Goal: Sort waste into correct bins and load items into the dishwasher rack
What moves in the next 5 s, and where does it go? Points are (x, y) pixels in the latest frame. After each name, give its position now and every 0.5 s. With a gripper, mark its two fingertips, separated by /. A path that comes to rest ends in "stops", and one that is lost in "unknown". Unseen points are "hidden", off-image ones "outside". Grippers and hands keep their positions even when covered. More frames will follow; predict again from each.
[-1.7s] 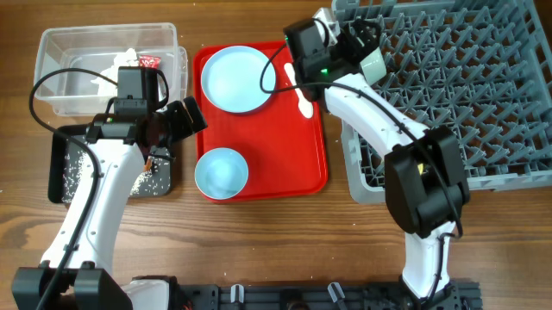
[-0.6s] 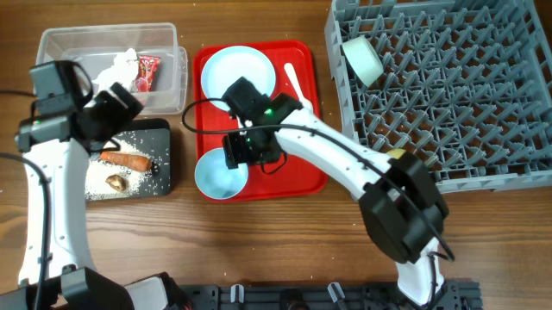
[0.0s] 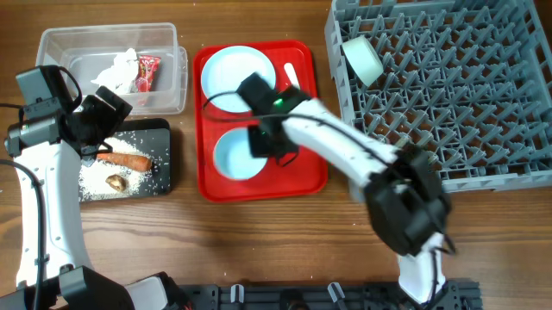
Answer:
light blue bowl: (240, 154) hidden hidden hidden hidden (403, 99) (374, 122) (374, 122) (374, 122) hidden hidden
white plastic spoon: (299, 91) (299, 91) (299, 91) (299, 91) (299, 91) (299, 91) (299, 91) (299, 91) (299, 91) (294, 107) (290, 119)
robot's right gripper: (266, 151)/(267, 151) (402, 94)/(402, 94) (440, 85)/(440, 85) (431, 80)/(431, 79) (413, 83)/(413, 83) (409, 93)/(410, 92) (353, 127)/(382, 95) (266, 73)/(304, 45) (283, 102)/(303, 90) (290, 119)/(310, 110) (291, 135)/(298, 133)

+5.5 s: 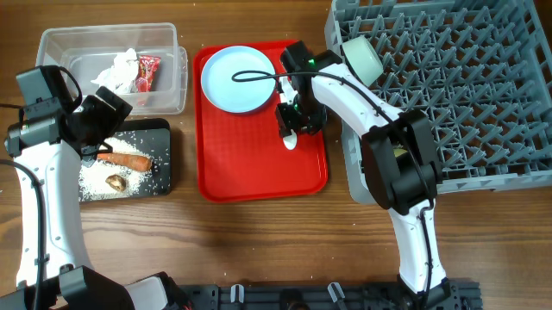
white plastic spoon: (287, 122) (279, 124) (328, 64) hidden hidden hidden (395, 112) hidden (395, 112) stops
light blue plate: (238, 79) (233, 77) (233, 77) (233, 77) (233, 77) (233, 77) (238, 81) (267, 93) (307, 49) hidden hidden
robot's right gripper: (282, 136)/(299, 133) (284, 143)/(285, 143) (329, 94)/(330, 94) (414, 105)/(416, 105) (393, 111)/(424, 111) (264, 56)/(283, 56) (260, 99)/(268, 101) (305, 93)/(305, 93) (457, 36)/(458, 36) (465, 42)/(465, 42) (420, 61)/(462, 45)

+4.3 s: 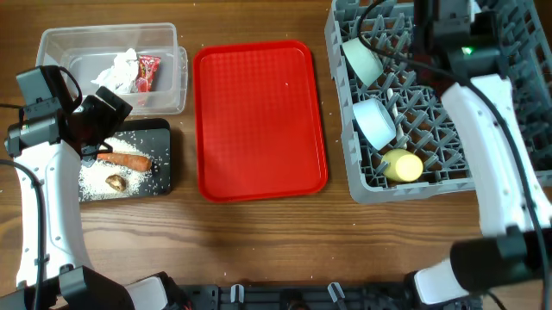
robot's left gripper: (98, 142)/(125, 107) (98, 142)/(125, 107) (98, 142)/(125, 107) (98, 142)/(125, 107) (98, 142)/(125, 107) (98, 142)/(125, 107) (98, 142)/(125, 107) (99, 89)/(145, 71) (129, 149)/(175, 145) (126, 159)/(172, 154) (136, 167)/(180, 161)
robot's right gripper: (484, 30)/(485, 30) (440, 53)/(462, 43) (416, 55)/(476, 44) (440, 110)/(517, 91) (377, 142)/(429, 126) (373, 166)/(420, 153) stops

